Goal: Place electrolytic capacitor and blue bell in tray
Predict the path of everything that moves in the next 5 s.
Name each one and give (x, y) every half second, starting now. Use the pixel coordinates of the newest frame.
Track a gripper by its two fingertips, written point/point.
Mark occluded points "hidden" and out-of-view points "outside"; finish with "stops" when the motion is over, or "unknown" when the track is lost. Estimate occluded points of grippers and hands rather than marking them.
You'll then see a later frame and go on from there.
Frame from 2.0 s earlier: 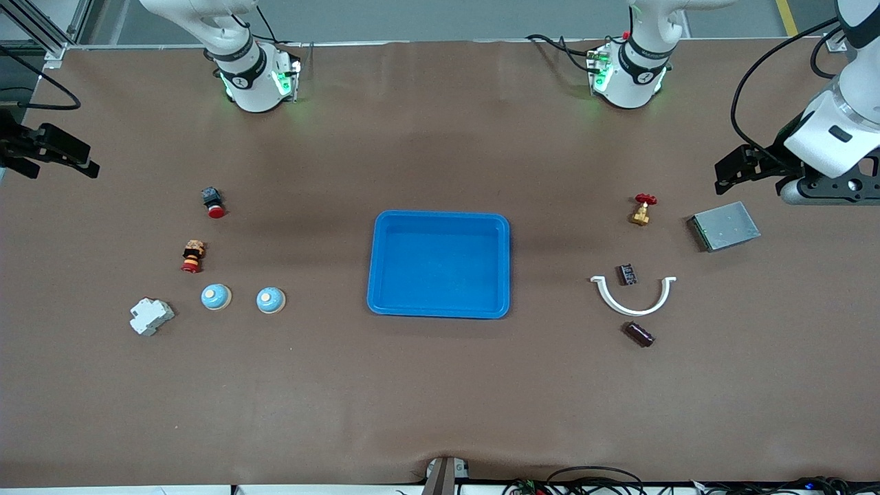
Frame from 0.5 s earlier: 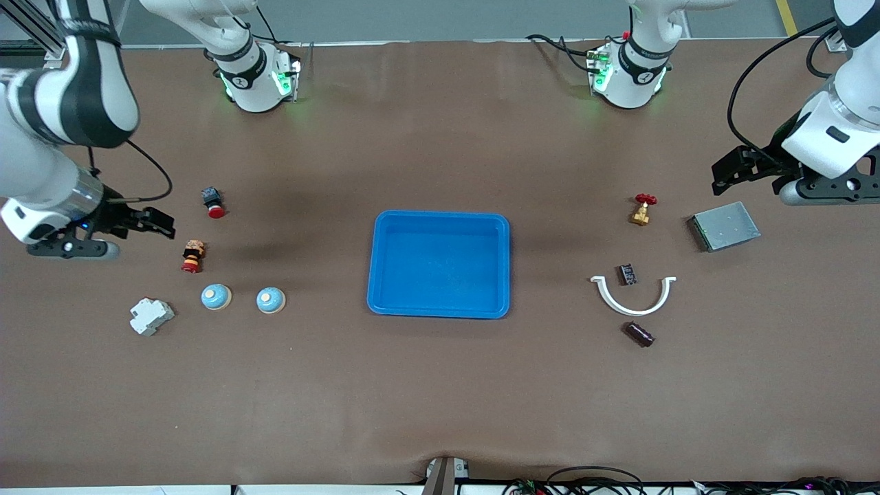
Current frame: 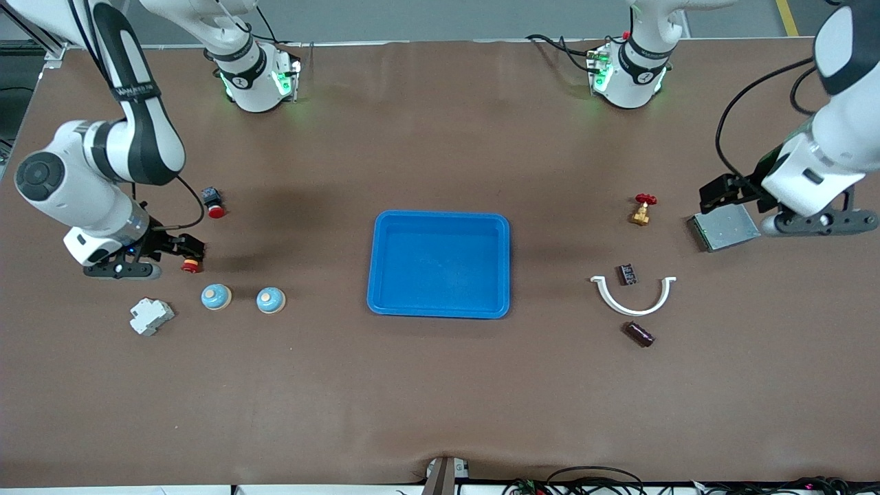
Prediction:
blue bell: (216, 296) (216, 296) (216, 296) (215, 297) (215, 298) (215, 300) (234, 295) (264, 274) (319, 257) (375, 240) (397, 241)
black striped electrolytic capacitor: (627, 274) (627, 274) (627, 274) (627, 274) (627, 274) (627, 274) (627, 274) (627, 274) (629, 277) (631, 280) (601, 275)
robot's left gripper: (703, 211)/(755, 209) (669, 235)/(715, 235) (648, 254)/(689, 253) (633, 262)/(671, 257) (623, 272)/(659, 268) (616, 277)/(652, 271) (613, 276)/(648, 269) (609, 276)/(643, 268) (615, 275)/(634, 271) (623, 282)/(635, 279) (619, 278)/(631, 272)
robot's right gripper: (160, 258)/(199, 258) (178, 278)/(214, 278) (191, 284)/(226, 286) (191, 291)/(225, 293) (195, 293)/(228, 295) (203, 297)/(226, 298) (220, 292)/(243, 294) (253, 266)/(277, 272) (337, 235)/(359, 246) (379, 222)/(400, 234) (389, 232)/(409, 244)

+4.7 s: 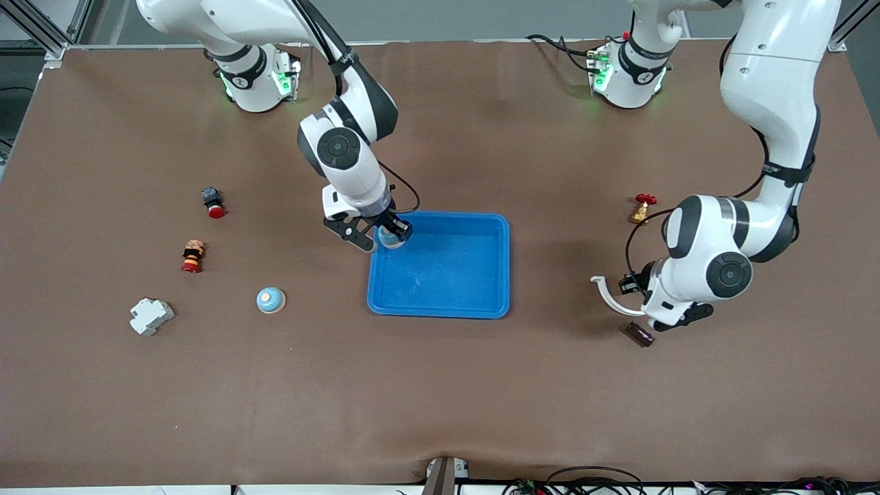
blue bell: (392, 235) (399, 243) (404, 250) stops
blue bell: (271, 300) (271, 300) (271, 300) hidden hidden hidden hidden (271, 300) (271, 300) (272, 301) (299, 295)
black striped electrolytic capacitor: (631, 281) (588, 273) (551, 267) hidden hidden hidden hidden hidden hidden hidden (477, 249)
robot's left gripper: (626, 282)/(638, 278) (602, 276)/(613, 268) (540, 257)/(551, 247) (492, 254)/(500, 243) (482, 251)/(490, 240) (480, 252)/(488, 241) (478, 252)/(485, 242) (478, 252)/(485, 242) (470, 247)/(478, 237) (467, 251)/(481, 233) (483, 258)/(510, 231)
robot's right gripper: (382, 226)/(402, 237) (391, 234)/(410, 246) (395, 241)/(414, 254) (395, 241)/(422, 259) (351, 255)/(387, 269) (273, 292)/(311, 296) (239, 309)/(276, 308) (246, 307)/(281, 306) (250, 301)/(284, 301) (256, 304)/(281, 304) (286, 294)/(311, 299)

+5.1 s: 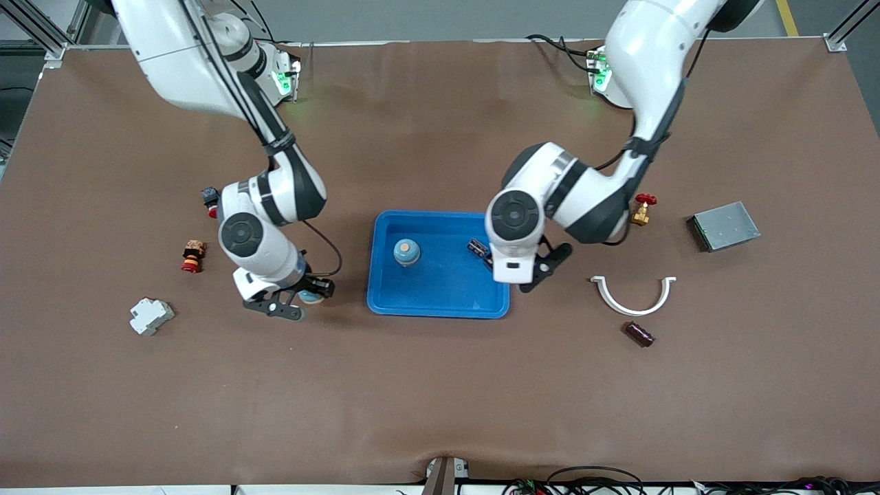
blue bell: (312, 292) (361, 277) (388, 276) (396, 285) stops
robot's left gripper: (500, 260)/(529, 233) (560, 268)/(597, 246) (625, 302)/(661, 282) (641, 329)/(672, 306) (636, 344)/(663, 319) (630, 349)/(655, 324) (629, 355)/(653, 330) (627, 358)/(649, 331) (633, 354)/(645, 339) stops
robot's right gripper: (301, 288)/(325, 294) (357, 267)/(380, 277) (380, 265)/(402, 276) (387, 278)/(408, 290) (389, 283)/(410, 295) (386, 284)/(408, 297) (380, 282)/(410, 300) (339, 289)/(373, 304) (281, 289)/(319, 300) (180, 258)/(223, 261) (134, 233)/(180, 233)

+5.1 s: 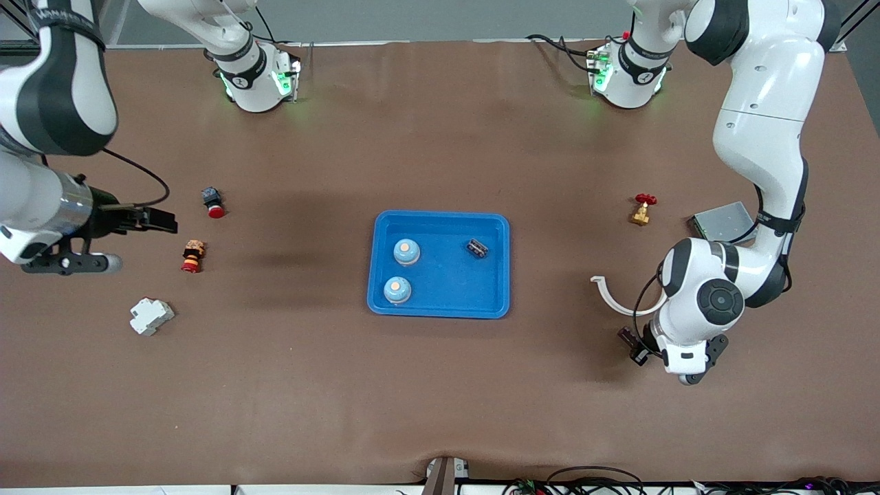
dark brown electrolytic capacitor: (630, 340) (628, 340) (630, 341) (635, 332) (606, 312) (544, 296) (517, 292) (490, 288) (474, 285) (475, 283) (480, 278)
robot's left gripper: (635, 353)/(643, 343) (632, 353)/(641, 343) (634, 354)/(642, 345) (644, 346)/(653, 336) (619, 327)/(627, 316) (545, 306)/(551, 293) (503, 300)/(509, 288) (477, 298)/(483, 286) (479, 297)/(484, 285) (481, 292)/(487, 281) (486, 287)/(491, 275)
robot's right gripper: (127, 229)/(174, 228) (105, 205)/(154, 203) (88, 192)/(139, 191) (68, 192)/(121, 190) (68, 192)/(122, 190) (57, 195)/(111, 194) (54, 207)/(110, 207) stops

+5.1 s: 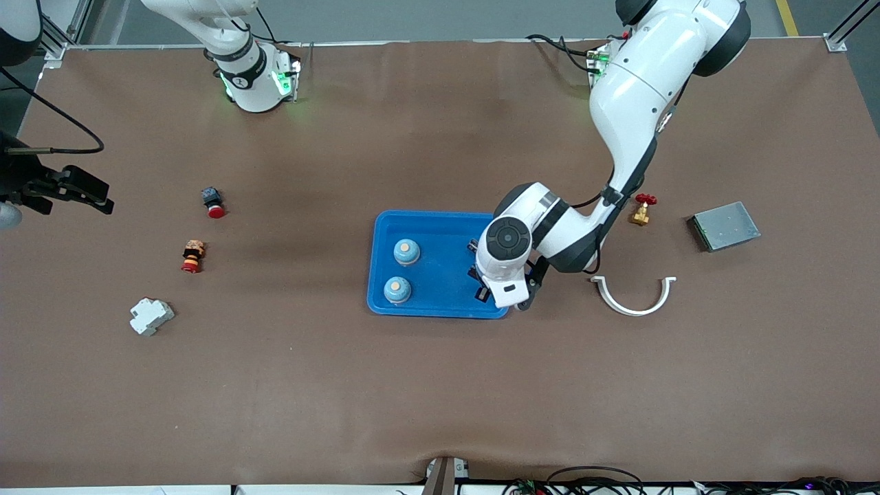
robot's left gripper: (486, 286)/(492, 275) (490, 285)/(495, 274) (488, 289)/(496, 271) (490, 298)/(507, 266) (526, 291)/(551, 259) (589, 265)/(625, 238) (640, 236)/(682, 219) (673, 215)/(720, 207) (686, 205)/(737, 201) (703, 208)/(756, 204) (703, 210)/(755, 205)
robot's right gripper: (53, 209)/(109, 209) (69, 210)/(122, 208) (77, 210)/(129, 207) (76, 209)/(128, 206) (78, 203)/(130, 200) (70, 205)/(125, 203) (77, 206)/(133, 202) (77, 208)/(134, 204) (76, 209)/(133, 205) (68, 208)/(124, 206) (65, 208)/(121, 206)

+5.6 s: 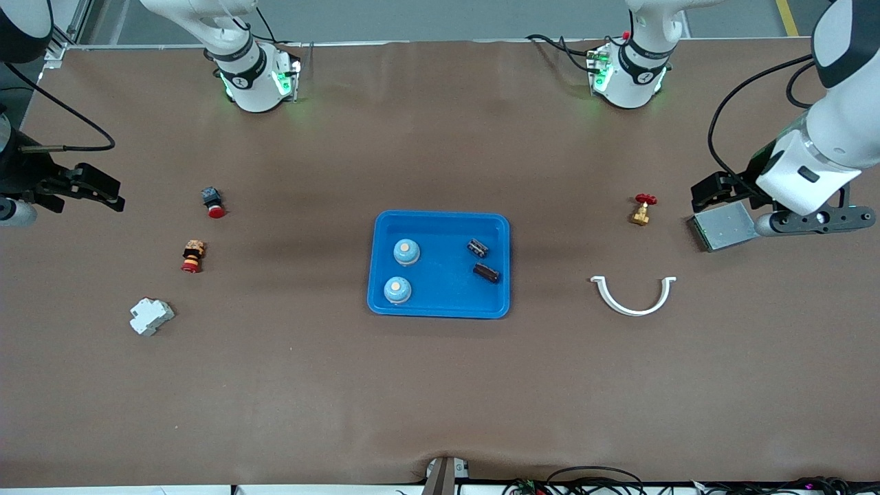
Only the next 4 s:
robot's left gripper: (696, 208)/(748, 205) (696, 208)/(748, 205) (696, 209)/(748, 205) (681, 206)/(734, 204) stops

